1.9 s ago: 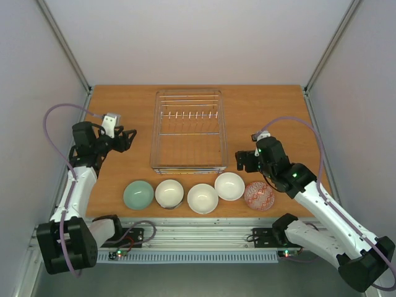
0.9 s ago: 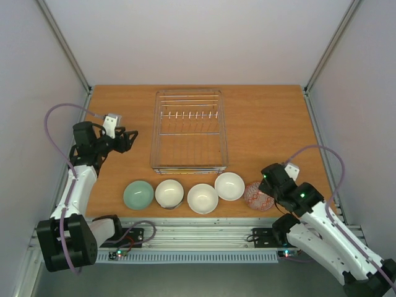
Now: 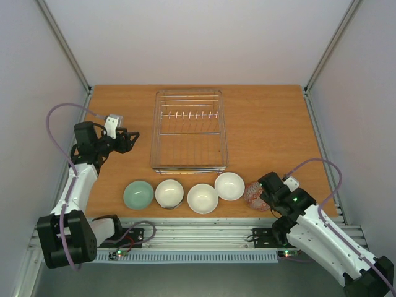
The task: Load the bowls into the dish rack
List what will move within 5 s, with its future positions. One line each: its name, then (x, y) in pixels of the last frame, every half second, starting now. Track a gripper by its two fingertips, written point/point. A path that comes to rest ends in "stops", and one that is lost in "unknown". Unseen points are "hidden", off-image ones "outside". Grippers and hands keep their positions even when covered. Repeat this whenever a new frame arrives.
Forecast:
red and blue patterned bowl: (259, 196) (257, 192) (260, 186) (253, 161) (209, 133) (181, 130) (163, 133) (156, 134) (158, 135) stops
robot's left gripper: (126, 130)/(138, 134) (126, 129)/(138, 134) (125, 129)/(138, 134) (128, 130)/(143, 137) (136, 132)/(148, 143) (143, 129)/(148, 139) (146, 125)/(146, 130) (145, 123)/(145, 130) (148, 128)/(146, 130) (137, 119)/(135, 120) (98, 90)/(100, 93)
robot's right gripper: (264, 191)/(273, 194) (264, 194)/(268, 195) (269, 190)/(270, 190) (263, 162)/(264, 162) (214, 129)/(215, 129) (182, 130)/(182, 130) (167, 129)/(167, 129) (160, 130)/(160, 130) (162, 131)/(162, 130) (163, 130)/(163, 130) (164, 129)/(165, 129)

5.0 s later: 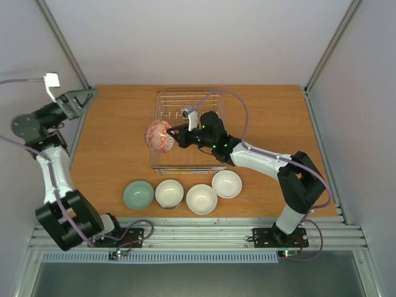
red and blue patterned bowl: (160, 136) (160, 137) (169, 131) (163, 130) (161, 131) (157, 133) (155, 134) (156, 134) (156, 127) (155, 114) (162, 110)
robot's left gripper: (94, 88)/(96, 90) (129, 122)/(141, 120) (141, 132)/(150, 134) (143, 136)/(152, 136) (145, 137)/(154, 135) (146, 136)/(156, 135) (146, 136)/(152, 135) (147, 136)/(154, 136) (150, 126)/(162, 130) (148, 112)/(162, 117) (156, 110)/(169, 115)
robot's right gripper: (165, 129)/(165, 129) (166, 129)/(166, 128) (174, 124)/(175, 124) (168, 124)/(168, 124) (165, 125)/(165, 124) (160, 127)/(160, 126) (159, 129)/(159, 128) (156, 136)/(164, 120) (184, 127)/(203, 112) (190, 151)/(208, 136) (192, 159)/(210, 143)

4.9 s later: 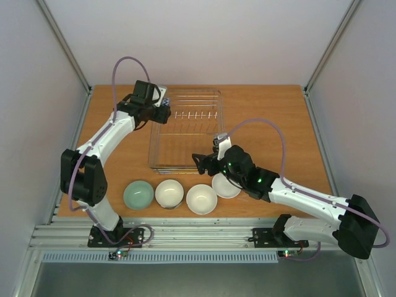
red and blue patterned bowl: (161, 110) (165, 111) hidden (175, 122) stops
orange bowl with white interior: (226, 184) (227, 184) (228, 187) (229, 187) (229, 187) (229, 187) (229, 188) (231, 190) (238, 192) (229, 174) (218, 146)
robot's left gripper: (155, 109)/(169, 113) (160, 109)/(173, 114) (168, 113)/(180, 120) (167, 112)/(185, 124) (170, 109)/(189, 121) (176, 108)/(195, 120) (176, 113)/(195, 124) (176, 113)/(195, 125) (176, 114)/(195, 125) (180, 113)/(198, 125) (168, 101)/(185, 112)
robot's right gripper: (191, 157)/(209, 142) (197, 161)/(216, 146) (199, 164)/(217, 149) (204, 164)/(224, 149) (226, 168)/(248, 159) (243, 190)/(262, 186) (232, 191)/(249, 188) (235, 192)/(240, 191) (245, 191)/(247, 191) (251, 171)/(252, 171) (228, 140)/(229, 140)

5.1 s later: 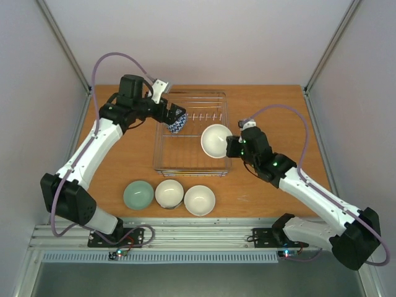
orange bowl with white interior: (217, 141) (201, 130) (196, 122) (198, 117) (199, 116) (199, 116) (197, 118) (194, 119) (191, 113) stops
robot's left gripper: (168, 101)/(185, 112) (180, 108)/(191, 115) (182, 112)/(192, 118) (185, 115)/(193, 119) (188, 119)/(194, 121) (189, 118)/(194, 120) (187, 118)/(194, 121) (185, 120)/(195, 125) (182, 113)/(194, 119) stops
robot's right gripper: (224, 135)/(225, 135) (200, 123)/(201, 123) (200, 115)/(201, 114) (202, 111)/(202, 111) (201, 112)/(201, 112) (201, 112)/(202, 112) (198, 114)/(206, 106) (210, 112)/(224, 103) (217, 131)/(232, 123) (217, 144)/(232, 136) (216, 148)/(231, 139)

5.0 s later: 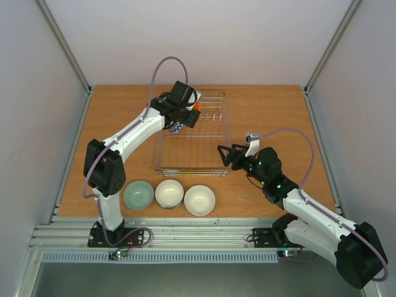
red and blue patterned bowl: (175, 122) (175, 122) hidden (175, 114) (170, 113) (166, 111) (165, 111) (165, 111) (165, 111) (165, 111) hidden
orange bowl with white interior: (192, 113) (197, 116) (200, 115) hidden (191, 108) (188, 106) (187, 105) (187, 105) (189, 108) stops
wire dish rack: (192, 133) (192, 133) (198, 129) (197, 127) (191, 124) (186, 122) stops
robot's left gripper: (183, 111)/(196, 118) (189, 114)/(200, 122) (193, 112)/(204, 120) (192, 111)/(203, 119) (186, 110)/(198, 118) (181, 107)/(192, 115) (181, 107)/(192, 115) (182, 106)/(192, 114) (179, 110)/(195, 122) (179, 111)/(197, 124) (185, 112)/(201, 122)
robot's right gripper: (216, 148)/(231, 139) (216, 150)/(230, 141) (215, 153)/(229, 144) (214, 157)/(228, 147) (214, 157)/(229, 147) (214, 160)/(228, 151) (210, 162)/(224, 152) (209, 165)/(223, 155) (208, 167)/(222, 156) (210, 163)/(225, 154) (214, 176)/(229, 166)

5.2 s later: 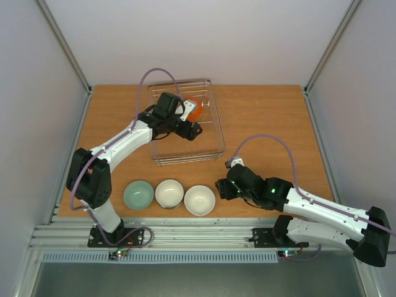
white bowl: (200, 200) (200, 200) (200, 201) (200, 204) (212, 193) (212, 170) (212, 155) (214, 148) (218, 146) (215, 143) (217, 142)
robot's left gripper: (185, 120)/(201, 130) (184, 118)/(199, 127) (183, 122)/(199, 130) (185, 124)/(200, 132) (191, 126)/(203, 134) (196, 130)/(207, 140) (196, 128)/(208, 139) (199, 131)/(209, 143) (201, 134)/(209, 145) (201, 135)/(210, 145) (204, 137)/(214, 149)
robot's right gripper: (213, 185)/(226, 175) (207, 201)/(216, 193) (205, 203)/(211, 197) (207, 199)/(208, 199) (220, 187)/(221, 186) (221, 159)/(222, 158) (222, 148)/(223, 148) (220, 141)/(221, 141) (220, 141)/(221, 141) (218, 140)/(219, 139) (220, 138)/(221, 137)

